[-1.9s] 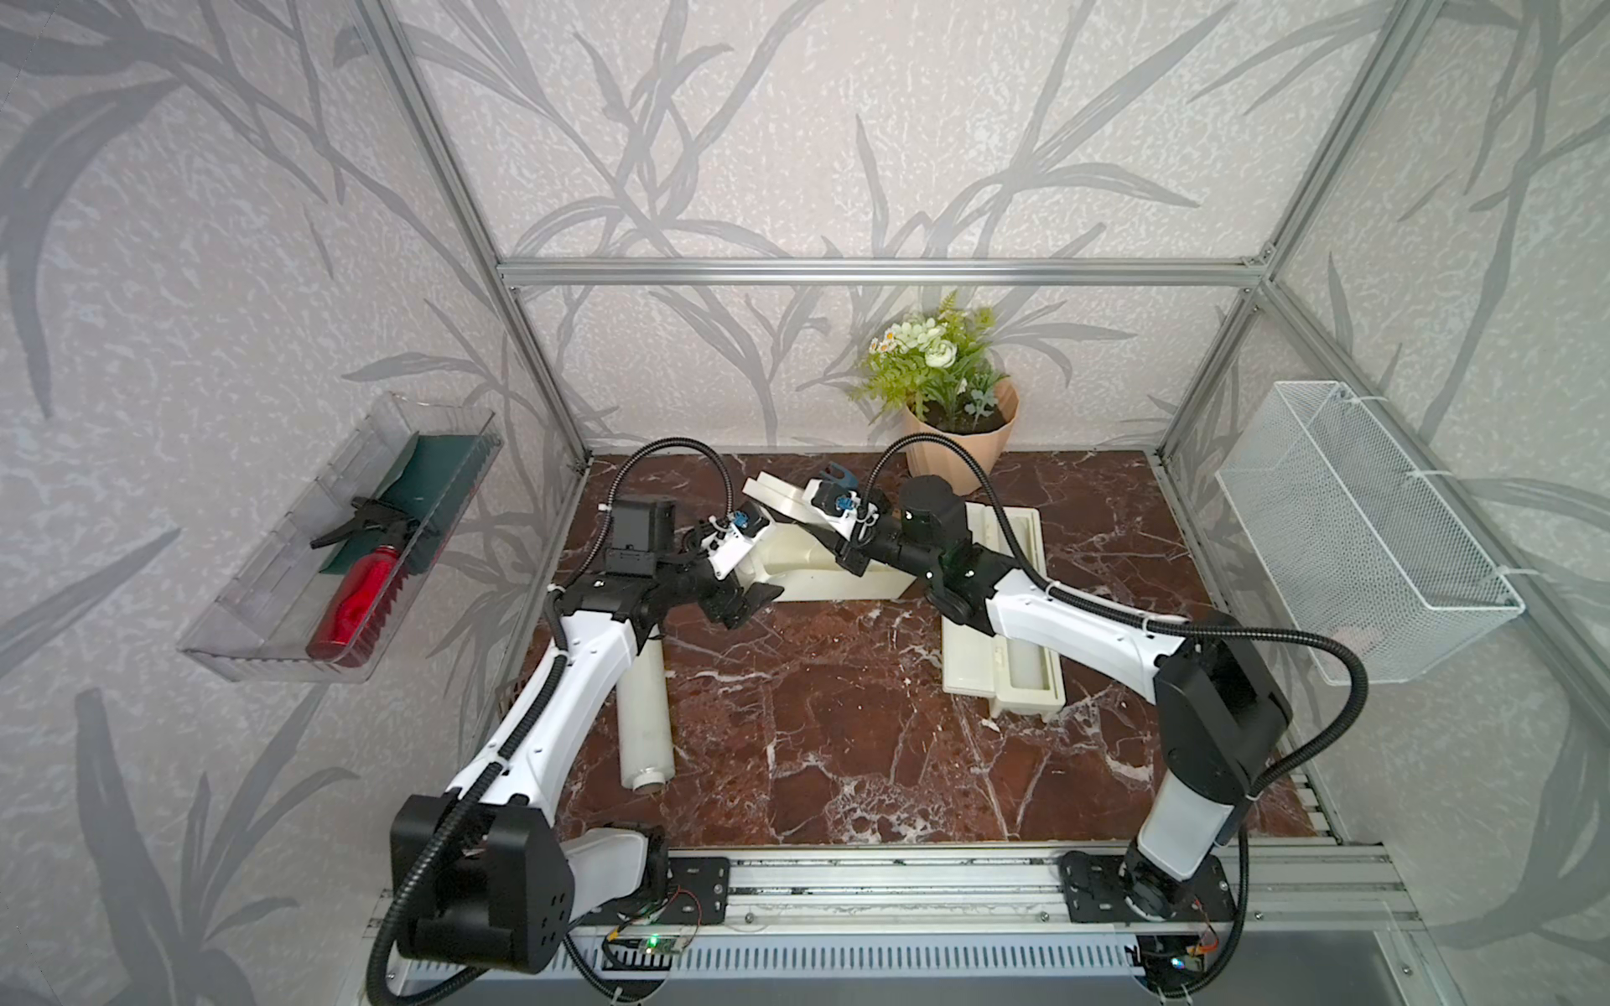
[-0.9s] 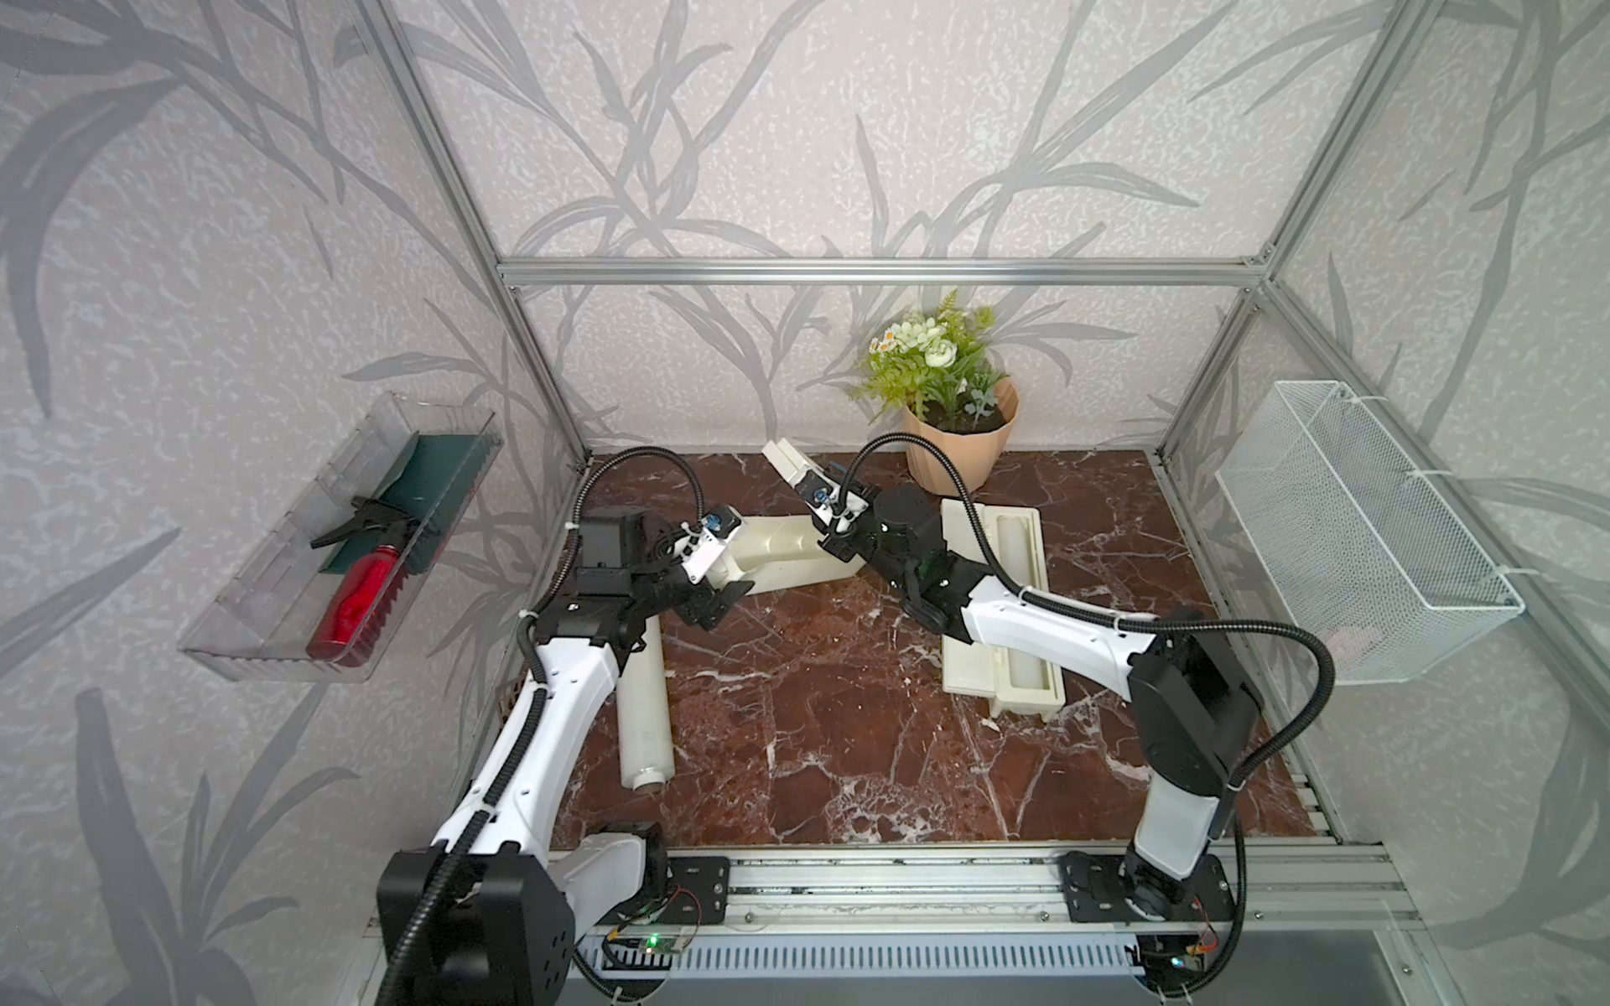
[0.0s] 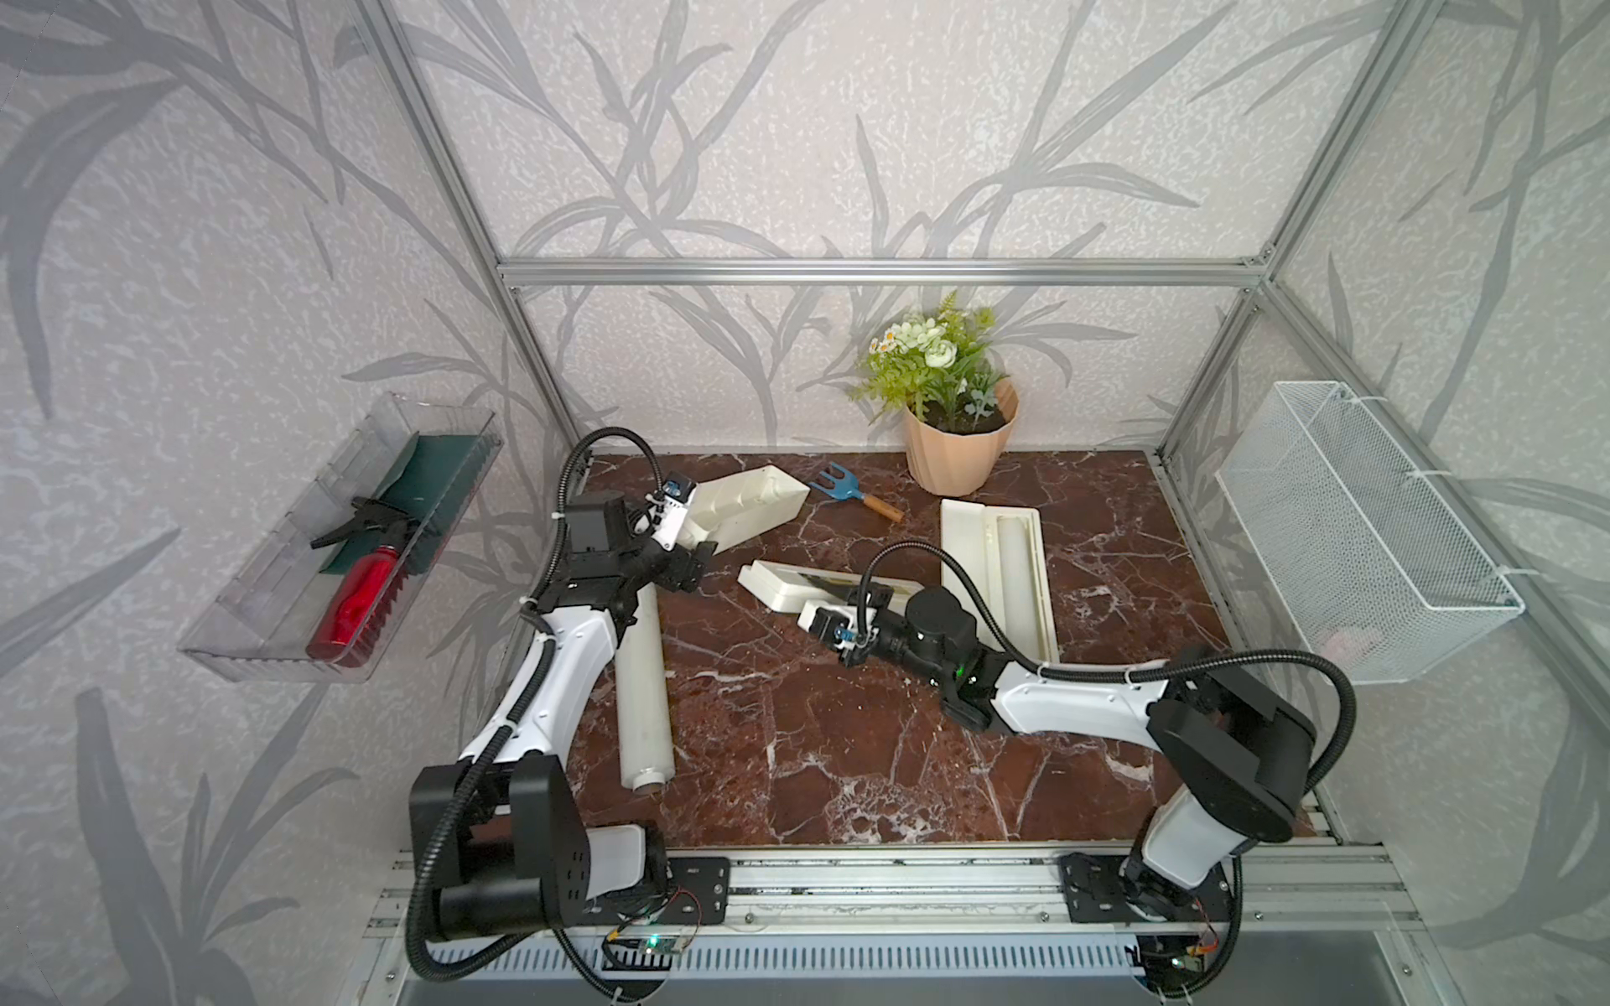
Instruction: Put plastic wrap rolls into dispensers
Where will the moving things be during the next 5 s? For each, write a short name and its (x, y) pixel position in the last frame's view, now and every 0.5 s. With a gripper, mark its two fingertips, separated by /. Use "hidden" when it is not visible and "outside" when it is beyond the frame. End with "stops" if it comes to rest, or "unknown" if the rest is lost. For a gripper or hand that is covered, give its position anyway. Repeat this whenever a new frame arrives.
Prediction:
cream dispenser lid with yellow label: (828, 594) (830, 654) (839, 676) stops
cream dispenser base trough: (742, 508) (744, 506) (750, 507) (757, 520) (749, 539) (741, 564) (735, 579) stops
white plastic wrap roll: (641, 682) (641, 682) (641, 682) (641, 682) (641, 682) (641, 682) (641, 682) (643, 681) (648, 677) (637, 623) (672, 546)
robot's left gripper: (660, 518)/(710, 544) (663, 515)/(713, 542) (673, 514)/(722, 542) (700, 548)/(751, 572) (686, 590)/(742, 595) (687, 631)/(752, 627) (627, 608)/(693, 586) (603, 664)/(658, 639) (625, 655)/(662, 641) (614, 619)/(657, 606) (656, 490)/(700, 488)
robot's right gripper: (797, 607)/(809, 580) (774, 692)/(779, 663) (774, 743)/(780, 700) (801, 659)/(835, 609) (847, 638)/(891, 617) (847, 622)/(891, 605) (847, 614)/(885, 600) stops

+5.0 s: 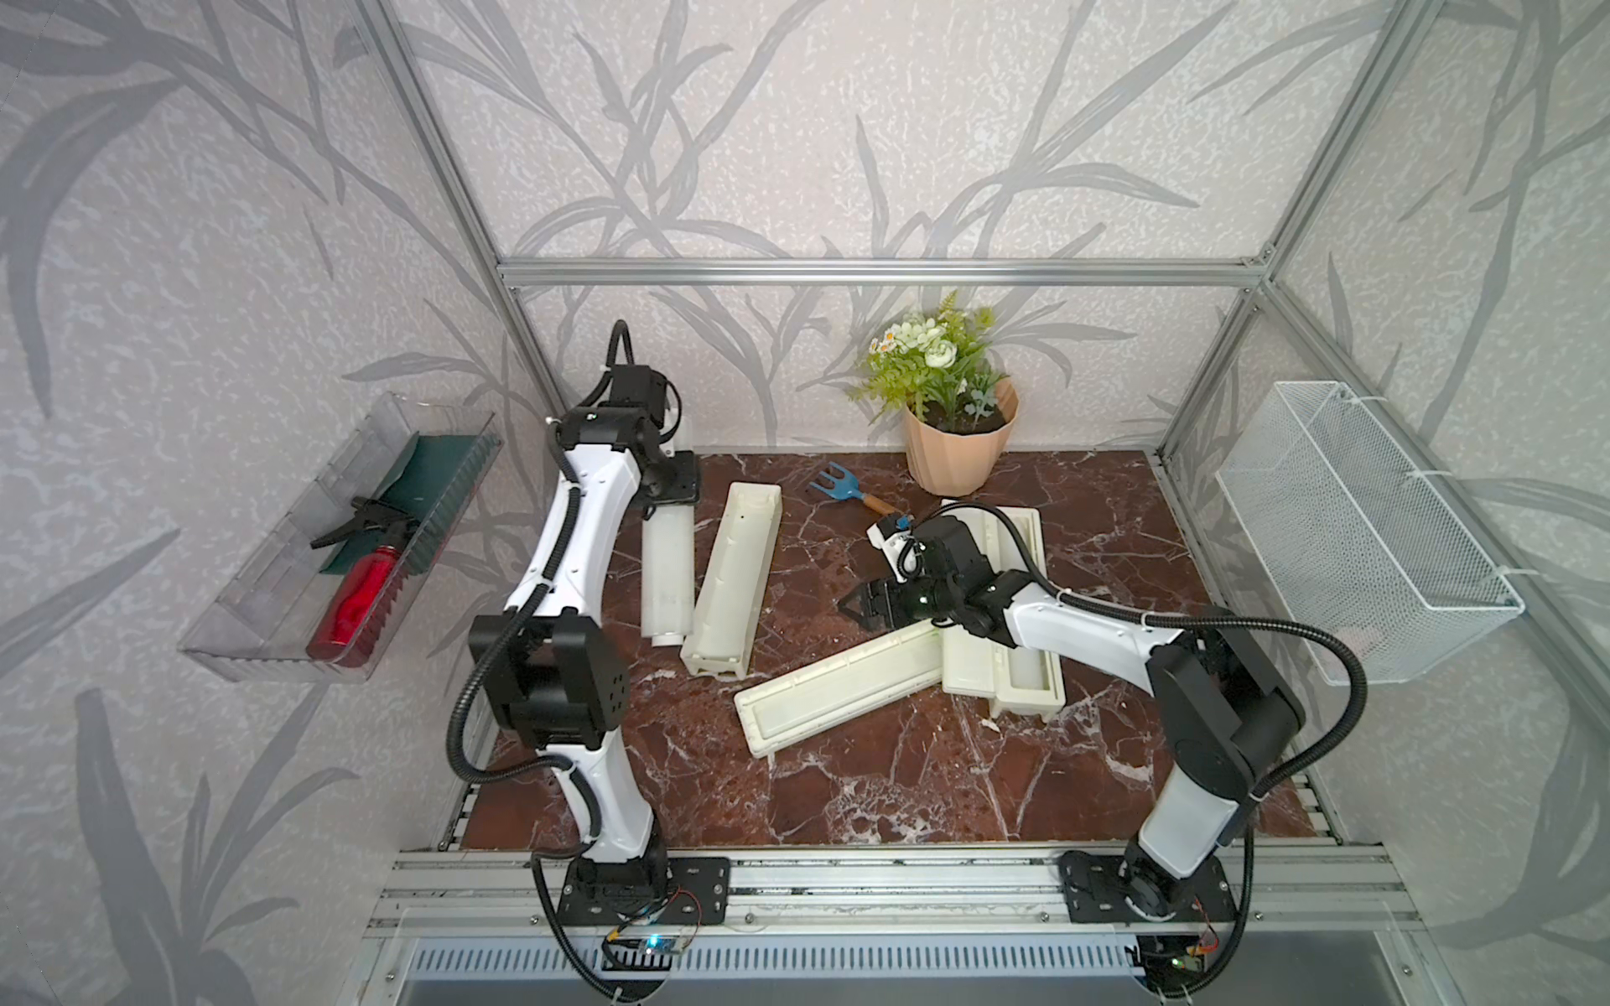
white plastic wrap roll: (669, 546) (714, 543) (724, 561) (729, 574) stops
robot's left gripper: (649, 496)/(694, 493) (704, 502)/(743, 502) (720, 517)/(757, 520) (727, 537)/(763, 540) (723, 536)/(766, 539) (722, 515)/(761, 519) (726, 517)/(764, 521) (728, 516)/(763, 520) (726, 514)/(750, 517) (717, 540)/(756, 544) (718, 545)/(756, 548)

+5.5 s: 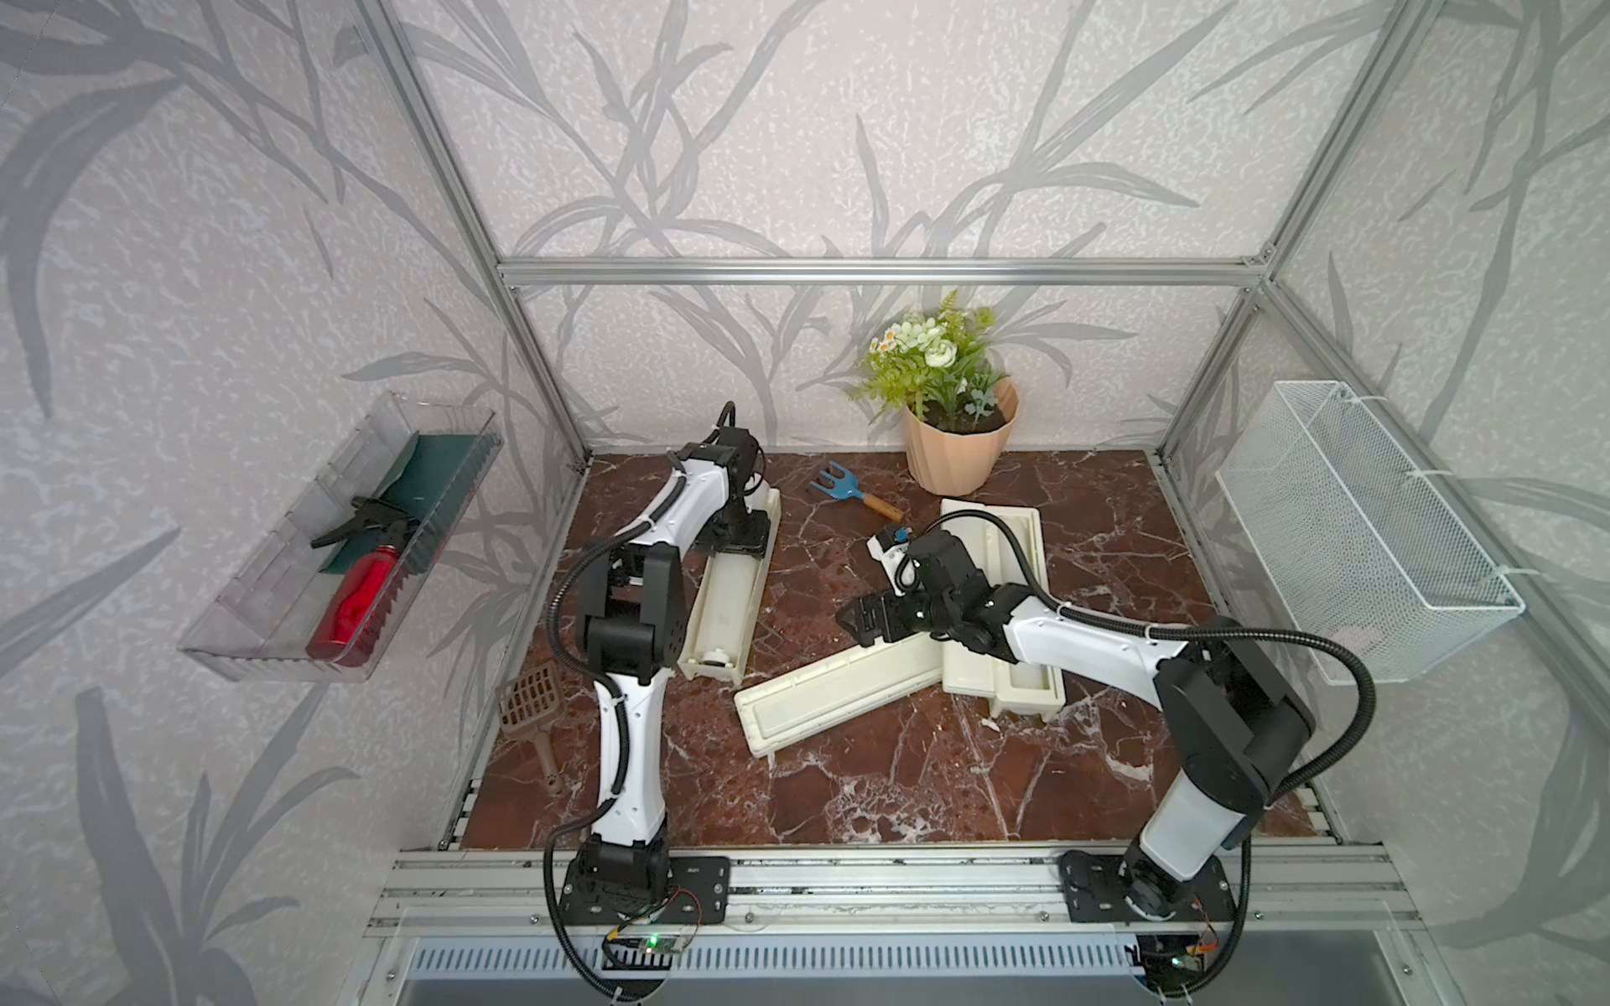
cream dispenser lid with yellow label: (843, 687) (843, 687) (843, 687) (843, 687) (843, 687) (843, 687) (844, 685) (847, 681) (839, 662) (829, 637) (842, 610)
robot's left gripper: (720, 554)/(757, 557) (717, 550)/(755, 552) (715, 569)/(753, 573) (709, 566)/(762, 573) (762, 562)/(812, 593) (843, 619)/(872, 649) (854, 644)/(869, 661) (858, 646)/(863, 651) (845, 618)/(849, 623) (833, 605)/(839, 607) (836, 573)/(841, 574)
robot's right gripper: (837, 618)/(883, 603) (835, 617)/(881, 602) (836, 623)/(881, 608) (838, 622)/(884, 606) (888, 571)/(938, 554) (963, 573)/(1018, 560) (974, 587)/(1030, 574) (973, 590)/(1029, 577) (961, 591)/(1016, 578) (947, 597)/(997, 587) (922, 594)/(965, 591)

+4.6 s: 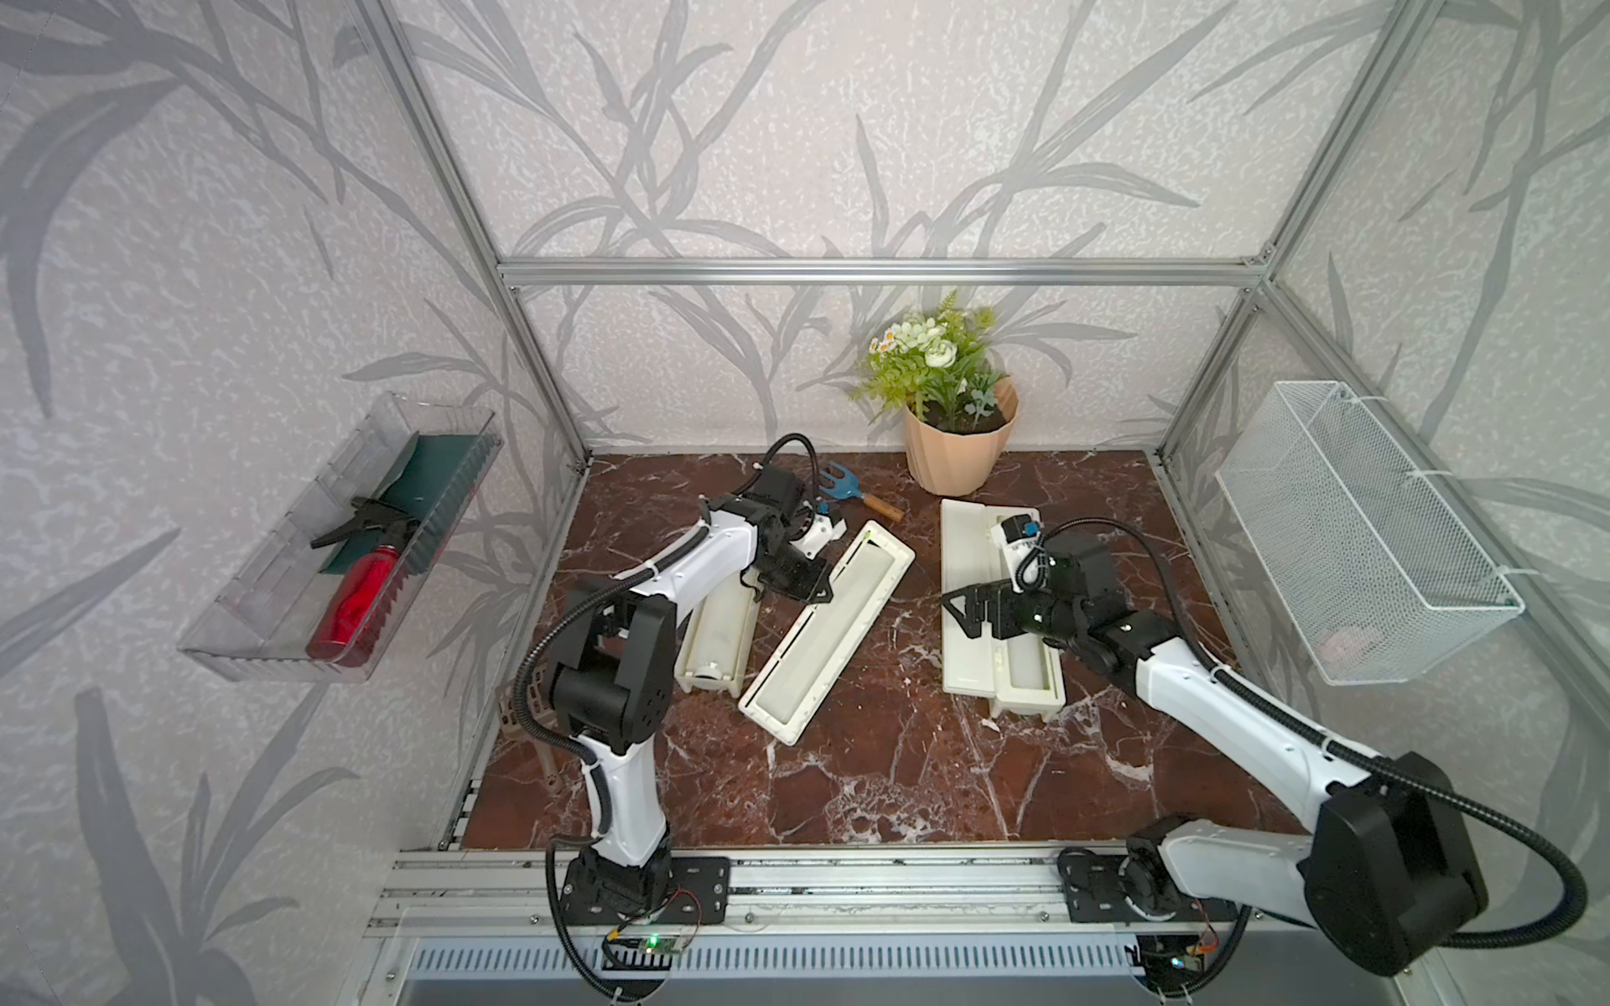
cream dispenser lid with yellow label: (828, 631) (848, 602) (869, 583) (872, 588) (866, 605) (873, 618) (889, 627) (895, 621) (899, 616) (894, 601) (897, 592)
robot's left gripper: (826, 595)/(831, 598) (843, 568)/(847, 569) (859, 547)/(863, 547) (867, 551)/(872, 551) (853, 546)/(874, 549) (851, 545)/(880, 560) (874, 607)/(903, 625) (875, 589)/(907, 609) (860, 569)/(896, 590) (910, 608)/(942, 627) (916, 607)/(934, 616)
robot's right gripper: (944, 598)/(993, 589) (905, 579)/(947, 578) (879, 546)/(918, 553) (878, 526)/(898, 533) (877, 530)/(890, 534) (887, 527)/(897, 531) (899, 538)/(908, 542) (898, 524)/(907, 527) (907, 528)/(918, 530) (913, 505)/(923, 508) (921, 504)/(932, 507)

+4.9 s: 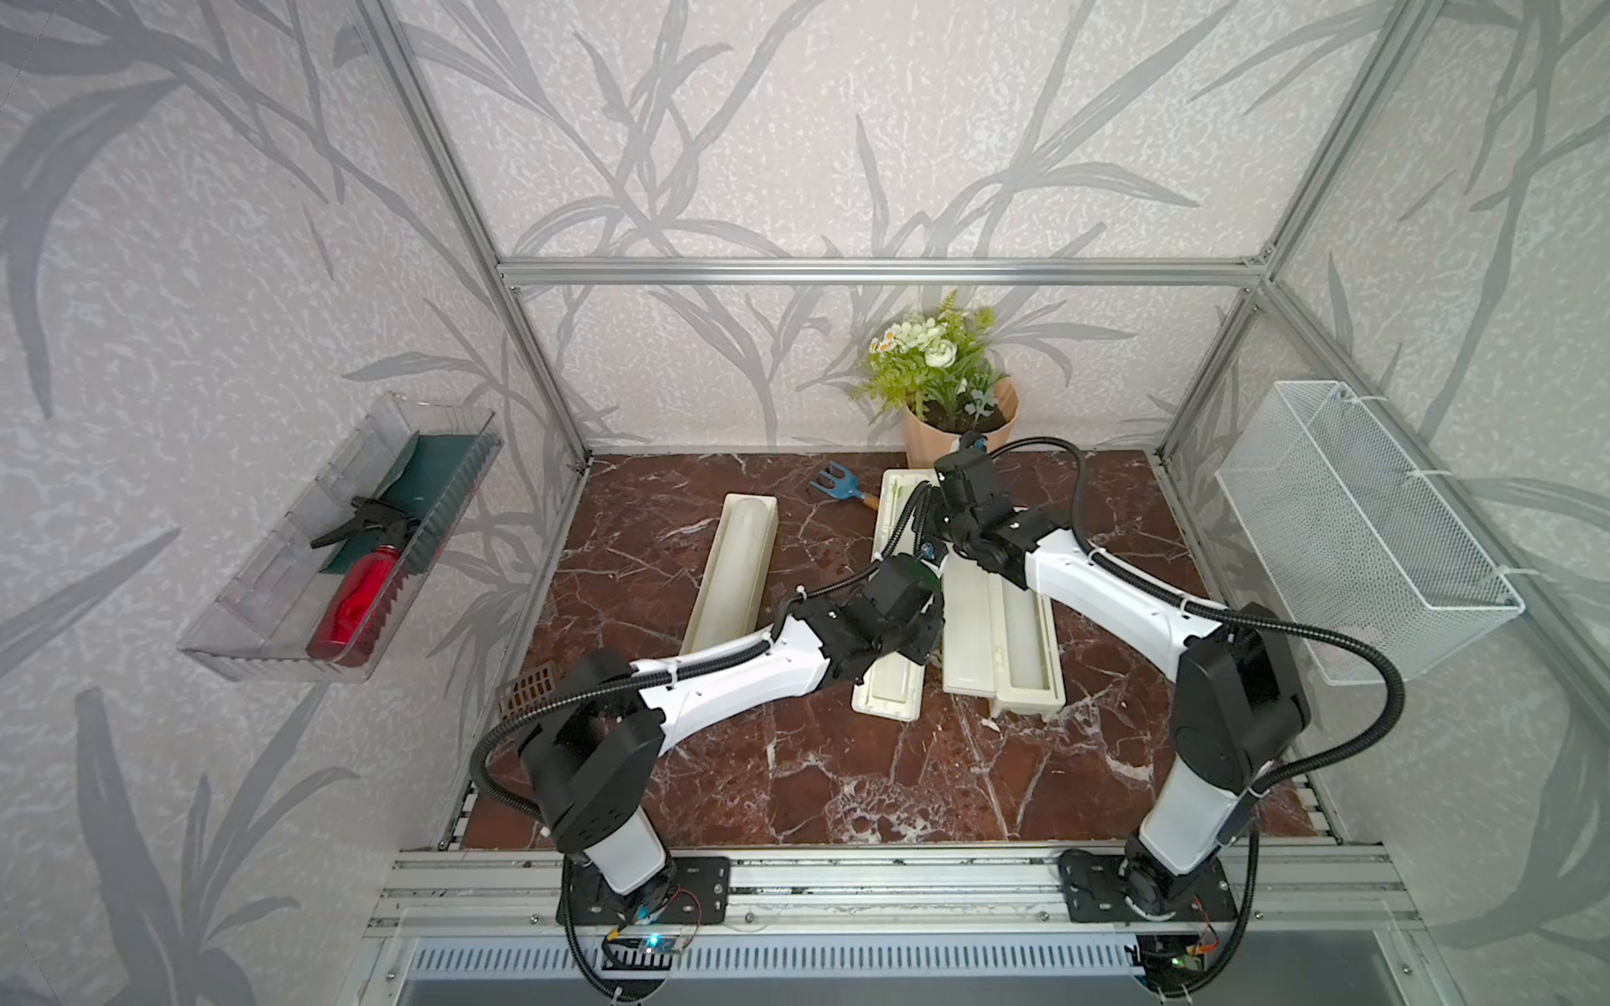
cream dispenser lid with yellow label: (898, 594) (891, 583) (880, 561) (873, 543) (876, 545) (877, 544) (878, 543) (883, 549) (887, 559) (891, 569) (898, 576)
robot's left gripper: (916, 606)/(938, 618) (902, 604)/(913, 610) (874, 579)/(880, 581) (869, 563)/(874, 565) (876, 562)/(880, 563) (877, 562)/(882, 564) (874, 564)/(879, 566) (859, 554)/(881, 561) (675, 518)/(707, 515) (688, 573)/(708, 569) (724, 584)/(729, 583)
robot's right gripper: (921, 503)/(932, 506) (893, 490)/(937, 504) (893, 470)/(933, 478) (883, 501)/(900, 501) (885, 495)/(893, 491) (871, 491)/(884, 490) (861, 495)/(878, 495) (853, 503)/(869, 503) (861, 503)/(887, 510) (860, 522)/(890, 531) (859, 527)/(890, 535)

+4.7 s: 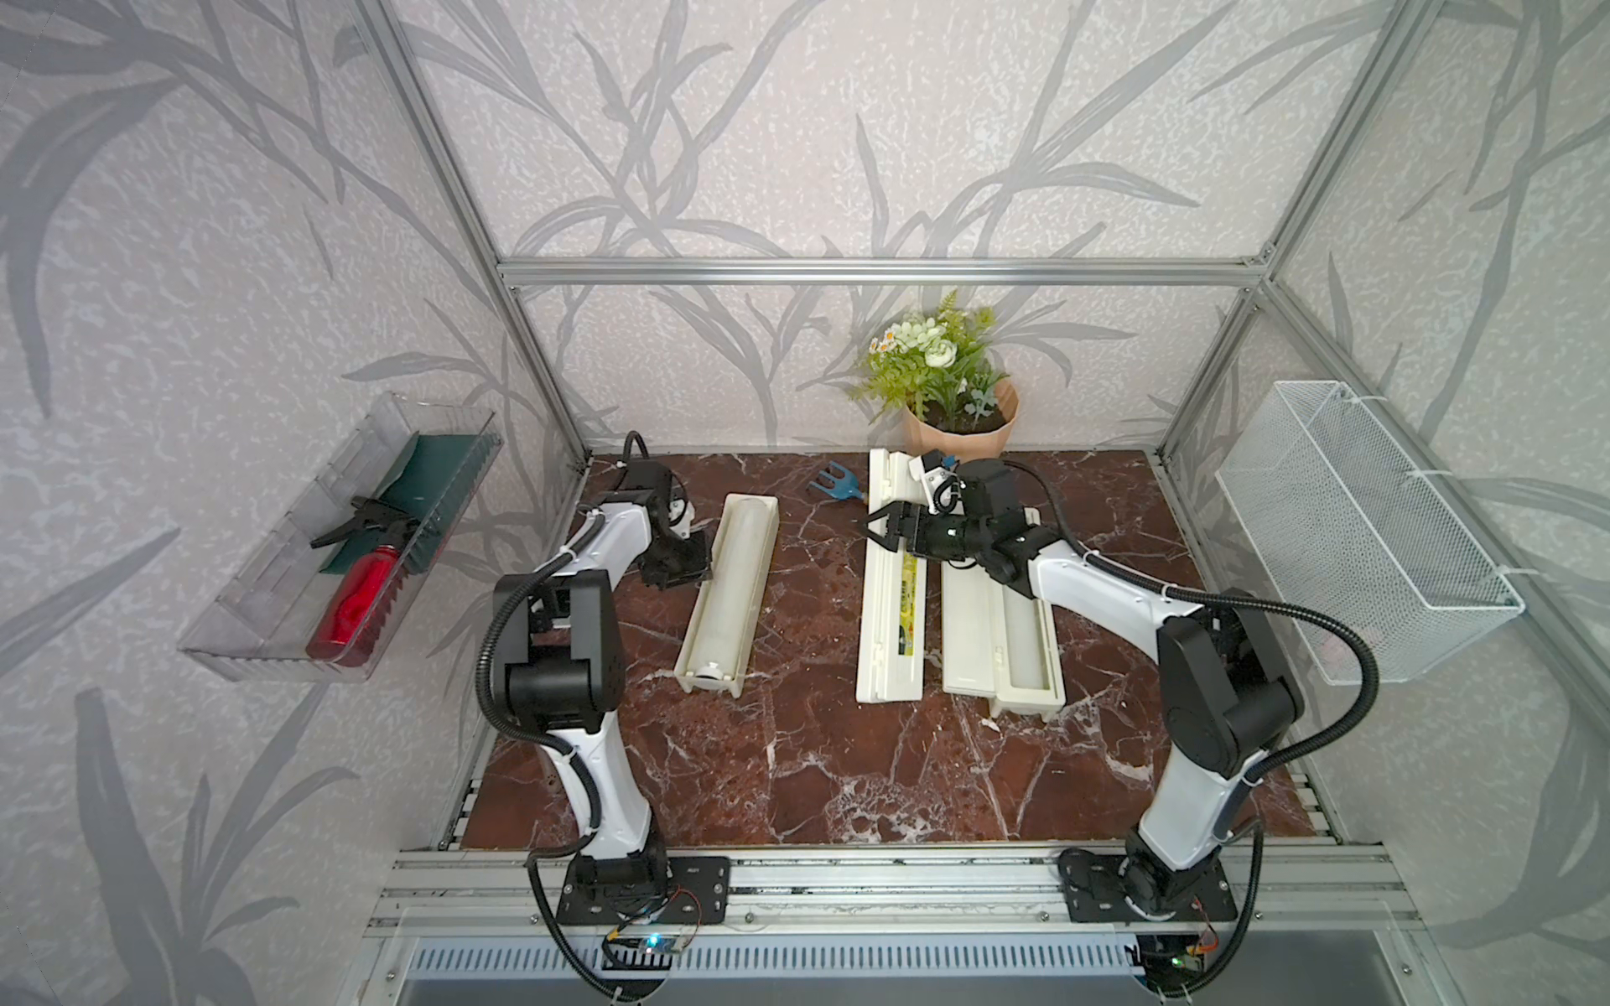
cream dispenser lid with yellow label: (893, 573) (903, 578) (913, 582) (916, 591) (895, 610) (882, 612) (882, 621) (880, 628) stops
cream dispenser base trough: (727, 594) (783, 611) (838, 628) (883, 641) stops
white plastic wrap roll: (727, 594) (783, 610) (838, 626) (883, 639) (883, 639) hidden hidden hidden hidden hidden hidden
robot's left gripper: (698, 579)/(713, 575) (766, 596)/(771, 595) (835, 618)/(842, 616) (826, 634)/(850, 627) (768, 589)/(796, 585) (773, 591)/(799, 587) (778, 594)/(803, 588) (781, 594)/(806, 587) (800, 628)/(822, 619) (833, 646)/(853, 636) (842, 652)/(863, 644)
robot's right gripper: (859, 524)/(889, 533) (861, 520)/(894, 526) (866, 531)/(905, 534) (871, 546)/(913, 551) (844, 575)/(892, 575) (839, 576)/(889, 576) (844, 586)/(894, 583) (837, 590)/(897, 588) (839, 589)/(899, 586) (840, 578)/(900, 574) (855, 580)/(914, 580)

